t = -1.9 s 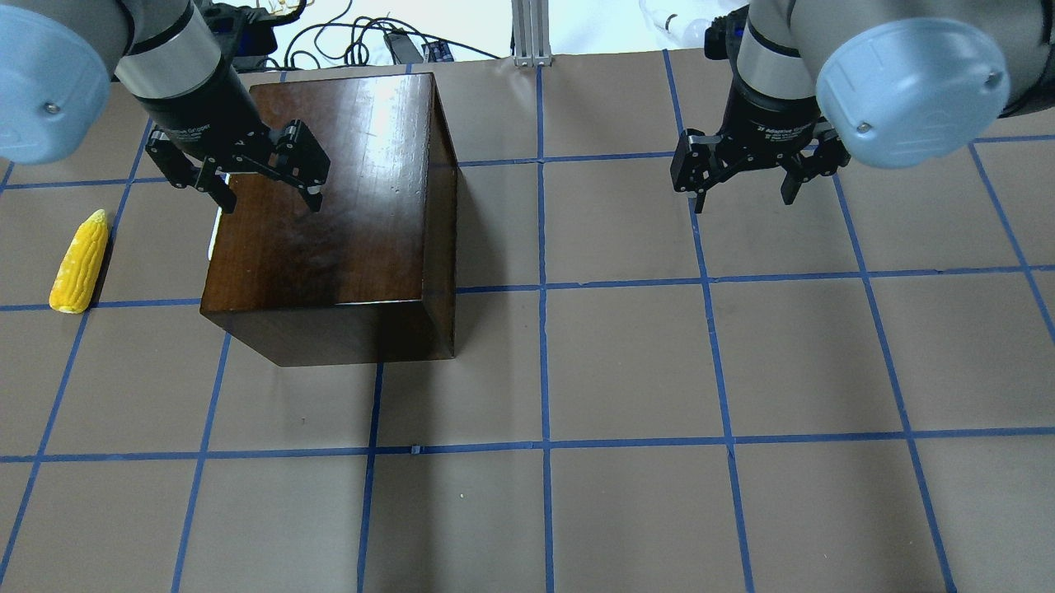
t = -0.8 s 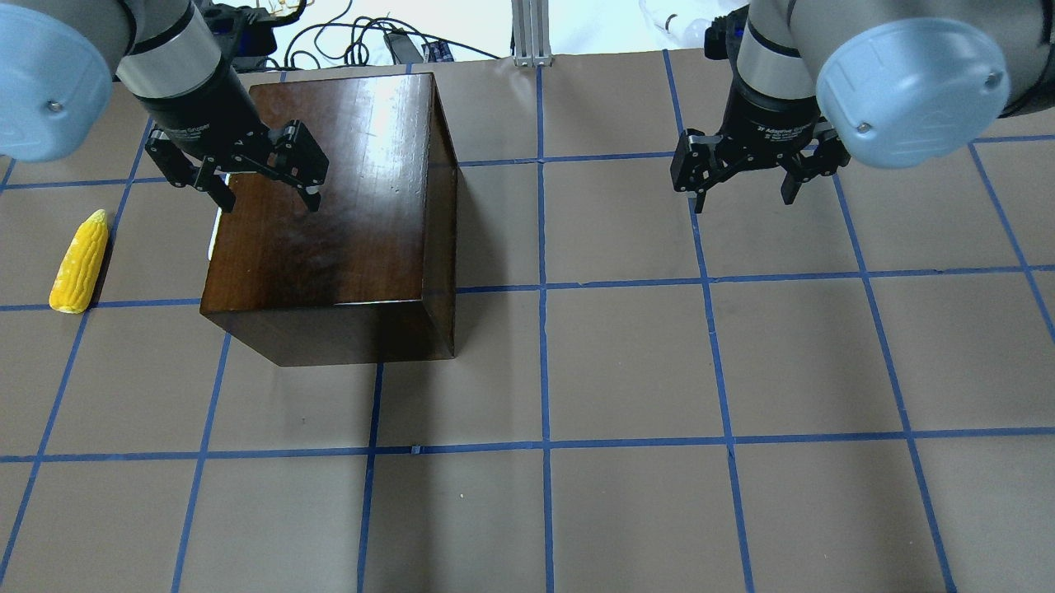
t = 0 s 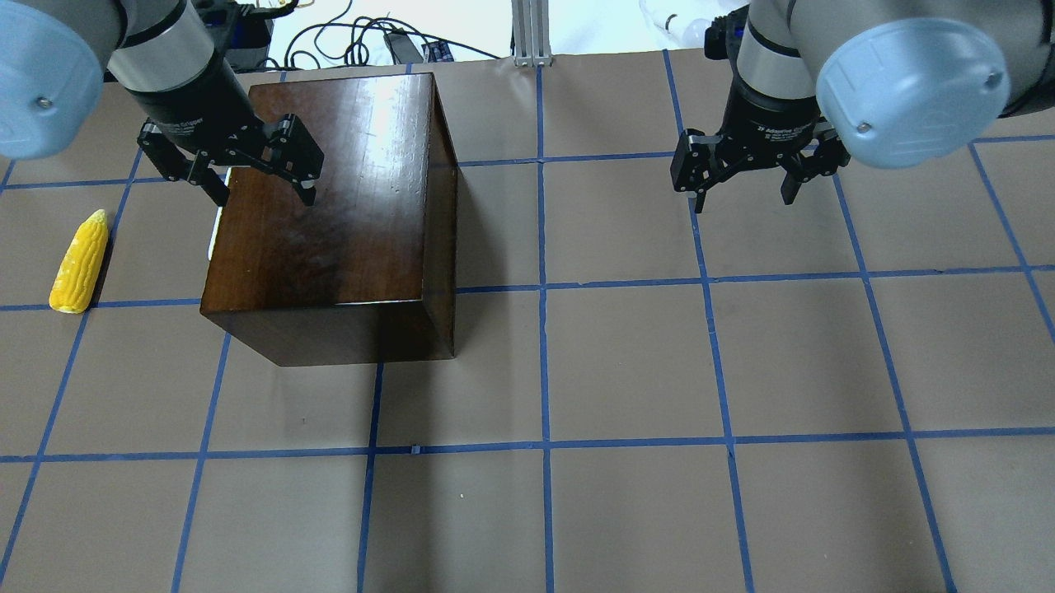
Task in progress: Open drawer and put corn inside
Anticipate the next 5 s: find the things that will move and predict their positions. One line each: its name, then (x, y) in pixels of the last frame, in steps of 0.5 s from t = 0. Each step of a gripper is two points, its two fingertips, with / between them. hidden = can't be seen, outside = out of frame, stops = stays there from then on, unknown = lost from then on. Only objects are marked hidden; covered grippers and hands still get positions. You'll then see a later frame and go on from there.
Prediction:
robot's left gripper: (230, 200)/(309, 199) (235, 203)/(313, 201) (237, 202)/(315, 200) (232, 198)/(310, 196) (221, 195)/(301, 194) (199, 188)/(278, 188) (143, 184)/(219, 178) (83, 192)/(152, 180) (74, 186)/(136, 181) (116, 193)/(168, 190) (152, 208)/(198, 202)

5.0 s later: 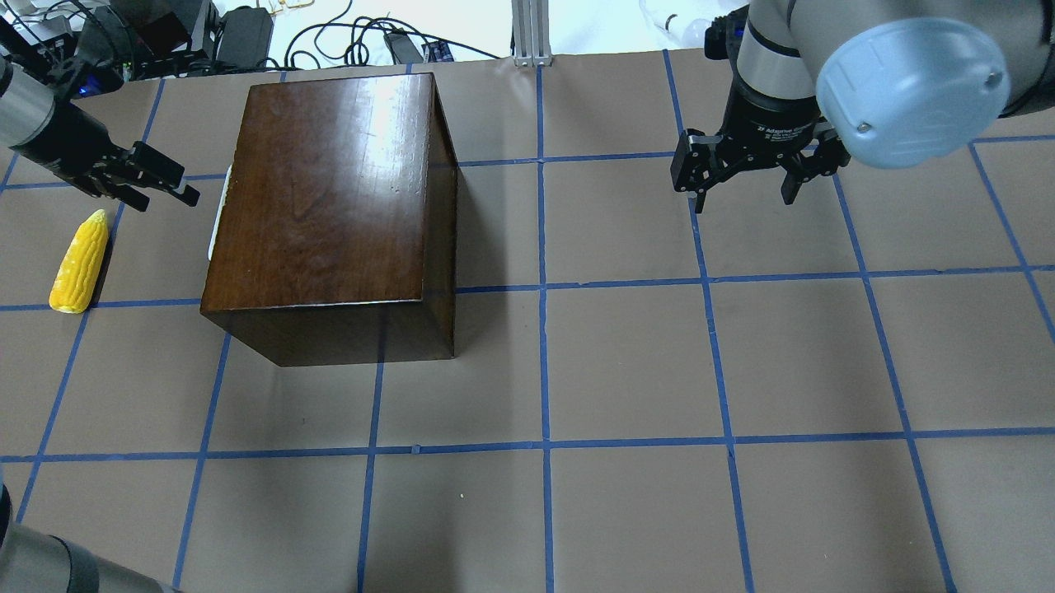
wooden drawer with pale interior: (316, 217) (316, 217) (316, 217) (316, 217) (314, 217) (312, 217) (303, 217) (292, 217) (277, 217) (262, 219) (250, 219)
robot's left gripper: (150, 206)/(196, 200) (176, 224)/(219, 216) (187, 231)/(228, 222) (194, 236)/(234, 226) (198, 239)/(237, 229) (194, 237)/(233, 227) (185, 236)/(224, 227) (173, 239)/(212, 229) (157, 235)/(195, 224) (138, 241)/(177, 228) (127, 244)/(165, 231)

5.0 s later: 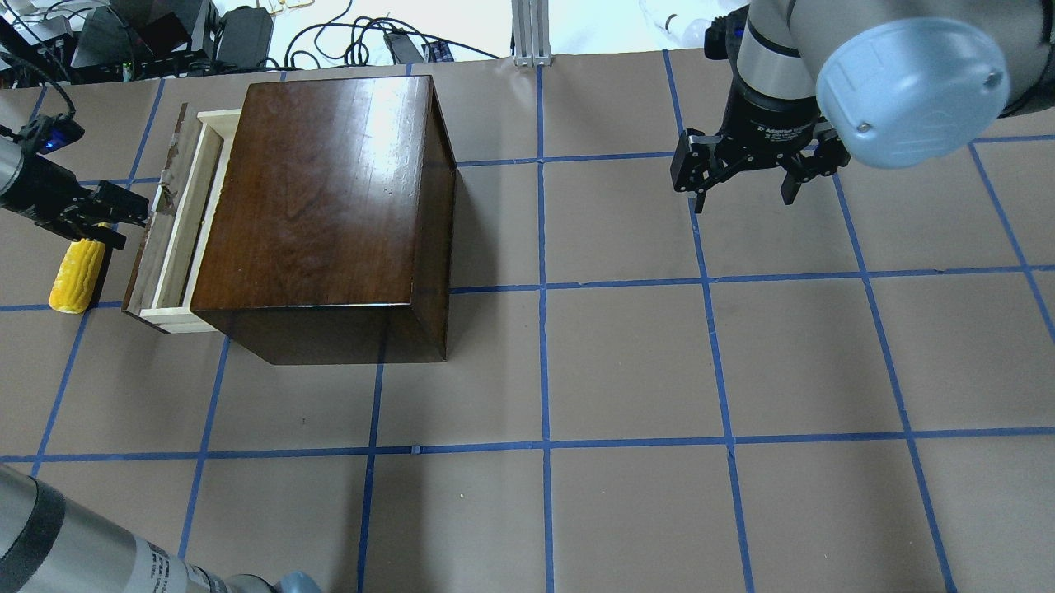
robot's left gripper: (127, 244)/(166, 231) (120, 247)/(159, 233) (118, 247)/(157, 233) (112, 247)/(151, 233) (109, 248)/(148, 236) (96, 243)/(138, 232) (40, 215)/(89, 207) (11, 214)/(67, 211) (29, 240)/(83, 237) (38, 255)/(92, 250) (51, 264)/(103, 257)

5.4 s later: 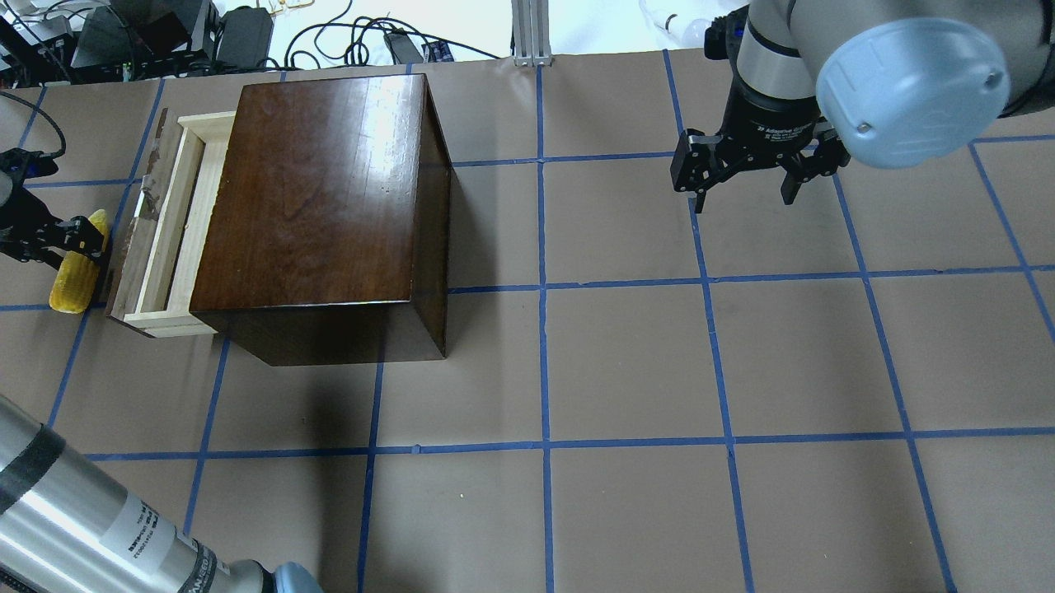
yellow corn cob: (79, 262) (72, 251) (43, 221) (16, 157) (58, 129) (115, 147) (163, 169) (189, 186) (200, 194) stops
robot's left gripper: (61, 268)/(107, 261) (67, 257)/(90, 254) (34, 226)/(59, 223) (3, 162)/(21, 161) (53, 129)/(72, 128) (125, 149)/(142, 146) (165, 174)/(181, 170) (197, 193)/(211, 188) (201, 201)/(222, 194) (169, 196)/(222, 179) (143, 184)/(202, 170)

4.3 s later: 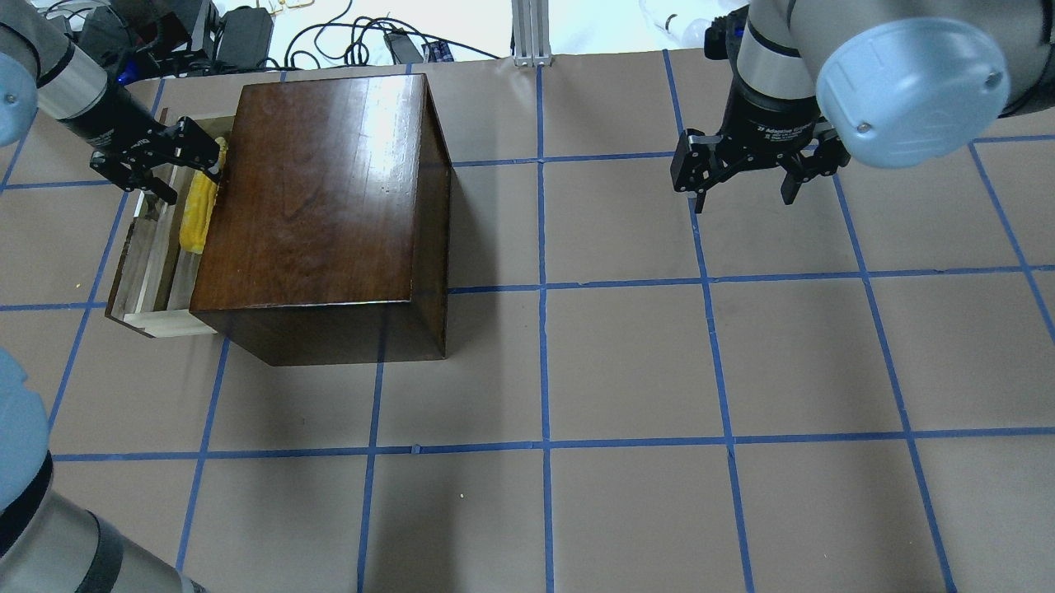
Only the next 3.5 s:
robot's left gripper: (181, 200)/(225, 186) (156, 192)/(212, 175) (132, 169)/(197, 158) (195, 143)/(265, 143) (253, 178)/(326, 180) (260, 211)/(336, 211) stops

